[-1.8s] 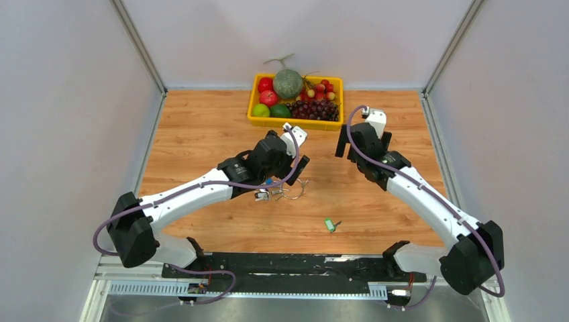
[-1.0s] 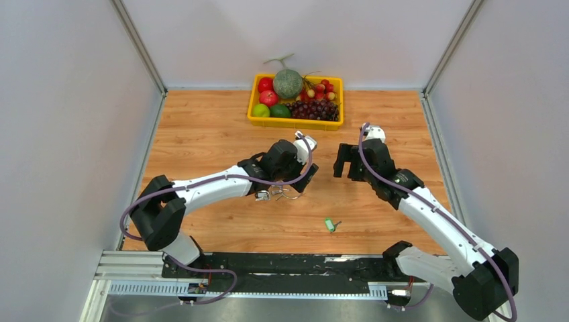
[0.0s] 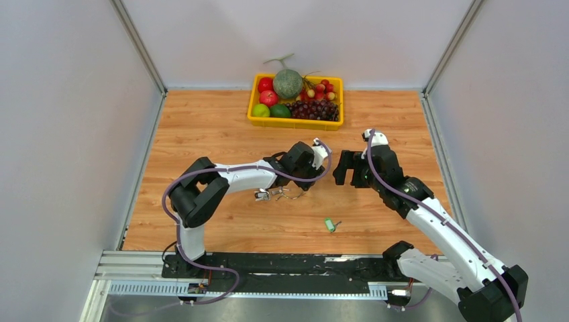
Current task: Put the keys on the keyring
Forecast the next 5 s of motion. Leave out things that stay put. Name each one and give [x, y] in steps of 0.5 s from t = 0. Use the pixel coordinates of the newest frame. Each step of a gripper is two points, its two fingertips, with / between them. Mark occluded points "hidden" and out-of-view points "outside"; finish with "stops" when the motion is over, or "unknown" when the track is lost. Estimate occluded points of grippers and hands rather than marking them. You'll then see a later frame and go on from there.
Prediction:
metal keyring with keys: [281, 189] [281, 189] [281, 190] [306, 197] [315, 204] [297, 205] [289, 208] [296, 207] [286, 205] [289, 213] [299, 212]
robot's left gripper: [306, 176]/[314, 184] [303, 177]/[310, 184] [308, 182]/[308, 182] [318, 175]/[318, 175] [311, 188]/[311, 188] [306, 190]/[306, 190] [304, 190]/[304, 190] [303, 190]/[303, 190] [302, 190]/[302, 190] [300, 191]/[300, 191] [298, 180]/[300, 192]
robot's right gripper: [334, 173]/[360, 173] [333, 174]/[359, 174] [333, 174]/[358, 174] [329, 167]/[348, 161] [320, 173]/[327, 162] [306, 184]/[307, 175] [303, 190]/[304, 182] [302, 189]/[304, 182] [301, 190]/[302, 186] stops

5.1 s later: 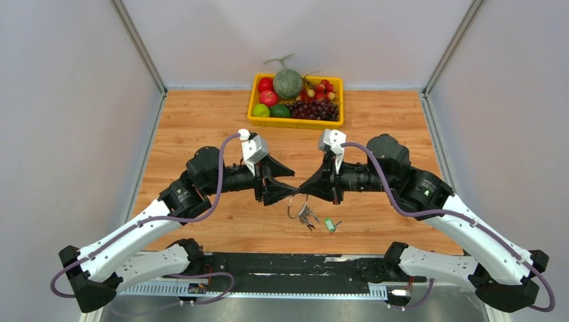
metal keyring with keys: [302, 211] [290, 179] [284, 182] [295, 185] [297, 184] [293, 176] [293, 179] [285, 174] [280, 174] [276, 172] [274, 172]
robot's left gripper: [294, 173]/[299, 190] [288, 164]/[295, 186] [283, 153]/[295, 173] [289, 149]/[299, 167] [293, 153]/[300, 167] [297, 160]/[297, 160] [296, 158]/[296, 158] [290, 156]/[290, 156] [283, 154]/[283, 154] [279, 151]/[279, 151] [277, 152]/[277, 152]
robot's right gripper: [300, 188]/[300, 188] [297, 169]/[297, 169] [295, 160]/[295, 160] [296, 158]/[296, 158] [296, 158]/[296, 158] [295, 158]/[295, 158] [295, 157]/[296, 156] [308, 161]/[319, 154] [323, 199]/[337, 196] [331, 220]/[343, 220] [329, 232]/[339, 233]

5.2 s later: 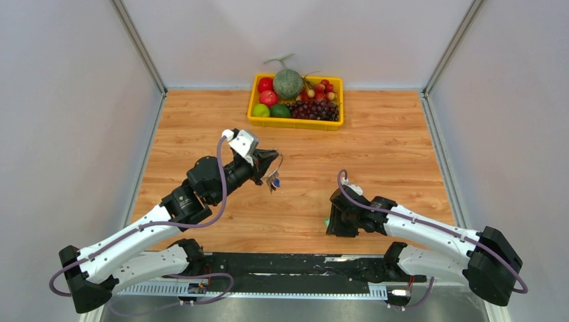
metal keyring with keys: [274, 173] [274, 173] [274, 173] [274, 173] [277, 178] [282, 186] [283, 195] [283, 203] [284, 208] stops
key with green tag: [332, 225] [332, 225] [331, 224] [330, 222] [306, 212] [294, 212] [286, 209] stops
robot's left gripper: [277, 152]/[277, 152] [277, 152]/[277, 152] [277, 153]/[277, 153] [277, 153]/[277, 153] [281, 158]/[281, 158] [284, 168]/[284, 168] [287, 180]/[287, 180] [287, 189]/[287, 189] [286, 196]/[286, 196] stops
robot's right gripper: [327, 233]/[335, 234] [327, 232]/[333, 234] [330, 232]/[330, 232] [331, 228]/[331, 228] [309, 210]/[309, 210] [296, 209]/[296, 209] [286, 205]/[286, 205] stops

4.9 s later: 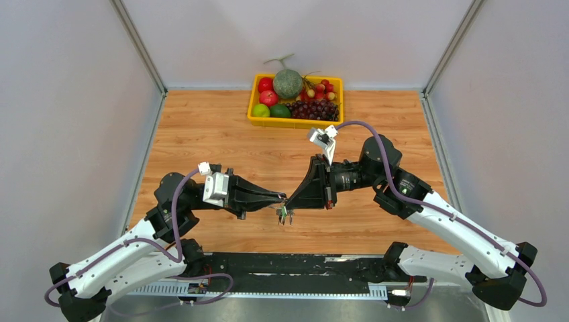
metal keyring with keys: [284, 209] [284, 206] [285, 207] [285, 207] [281, 196] stops
key with green tag: [284, 211] [283, 208] [283, 204] [280, 199] [287, 200] [285, 199] [283, 198] [281, 196] stops
robot's left gripper: [286, 198]/[286, 198] [287, 194]/[287, 194] [288, 193]/[288, 193] [286, 192]/[286, 192] [282, 182]/[282, 182] [281, 180]/[281, 180] [280, 182]/[280, 182] stops
robot's right gripper: [285, 204]/[285, 204] [284, 201]/[283, 201] [284, 197]/[284, 197] [287, 191]/[287, 191] [288, 194]/[288, 194] [286, 193]/[286, 193] [284, 190]/[284, 190] stops

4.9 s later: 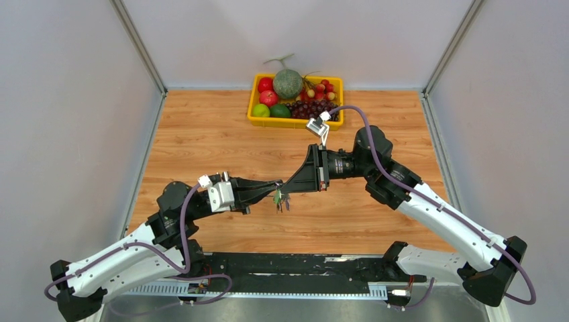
metal keyring with keys: [281, 197] [283, 197] [284, 198] [282, 204] [282, 204] [280, 198] [279, 190] [278, 184] [277, 176] [280, 174] hidden
key with green tag: [277, 197] [280, 196] [282, 197] [283, 196] [284, 194] [280, 189] [286, 189] [282, 189] [280, 175] [285, 175] hidden
robot's left gripper: [284, 184]/[284, 184] [285, 184]/[285, 184] [286, 186]/[286, 186] [286, 184]/[288, 194] [288, 182]/[291, 196] [290, 184]/[290, 184] [287, 177]/[287, 177] [283, 170]/[283, 170] [283, 159]/[283, 159] [285, 158]/[285, 158] [282, 168]/[282, 168]
robot's right gripper: [281, 188]/[281, 188] [282, 186]/[282, 186] [283, 184]/[283, 184] [283, 182]/[283, 182] [282, 181]/[282, 181] [282, 180]/[282, 180] [290, 186]/[290, 186] [304, 196]/[304, 191] [301, 190]/[309, 185] [314, 186]/[329, 185] [319, 188]/[337, 187]

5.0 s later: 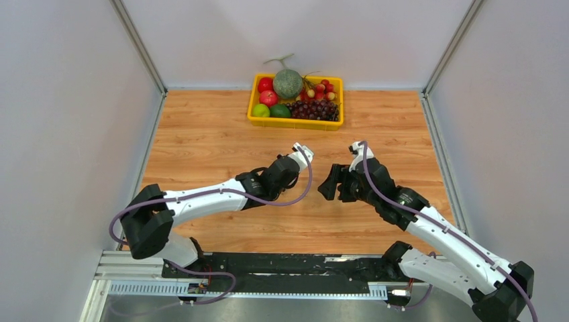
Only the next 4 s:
robot's left gripper: [281, 168]/[281, 168] [260, 168]/[260, 168] [266, 177]/[268, 180] [281, 184]/[286, 188] [306, 166]/[312, 172] [282, 139]/[302, 157] [245, 137]/[270, 156] [237, 142]/[262, 161] [236, 143]/[261, 161]
robot's right gripper: [319, 188]/[337, 188] [317, 189]/[336, 188] [316, 189]/[336, 188] [320, 184]/[340, 183] [327, 175]/[351, 174] [327, 161]/[353, 161] [335, 140]/[364, 142] [337, 130]/[366, 133] [331, 128]/[361, 129]

